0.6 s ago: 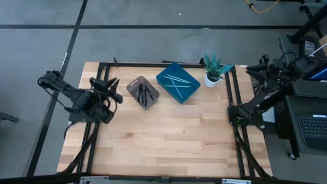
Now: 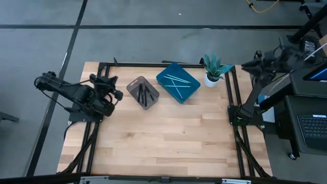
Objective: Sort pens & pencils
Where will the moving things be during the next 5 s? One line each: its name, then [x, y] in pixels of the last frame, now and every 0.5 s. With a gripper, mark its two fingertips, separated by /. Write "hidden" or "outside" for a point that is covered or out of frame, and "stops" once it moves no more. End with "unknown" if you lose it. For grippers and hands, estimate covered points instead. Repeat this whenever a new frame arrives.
robot's left gripper: [118, 77]/[118, 78] [115, 82]/[115, 82] [121, 88]/[121, 88] [124, 93]/[124, 93] [130, 97]/[130, 98] [136, 93]/[136, 93] [135, 92]/[135, 92] [134, 95]/[134, 95] [137, 98]/[137, 99] [141, 97]/[141, 97] [144, 102]/[144, 102]
robot's right gripper: [240, 70]/[240, 67] [258, 74]/[258, 73] [241, 92]/[241, 90] [229, 96]/[229, 93] [221, 97]/[221, 95] [215, 101]/[215, 99] [212, 101]/[212, 99] [207, 103]/[207, 101] [205, 108]/[205, 105] stops

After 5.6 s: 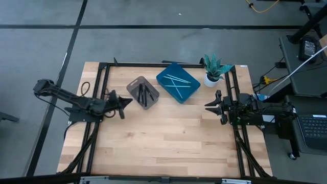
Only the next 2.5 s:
robot's left gripper: [134, 100]/[134, 100] [128, 94]/[128, 94] [130, 102]/[130, 102] stops

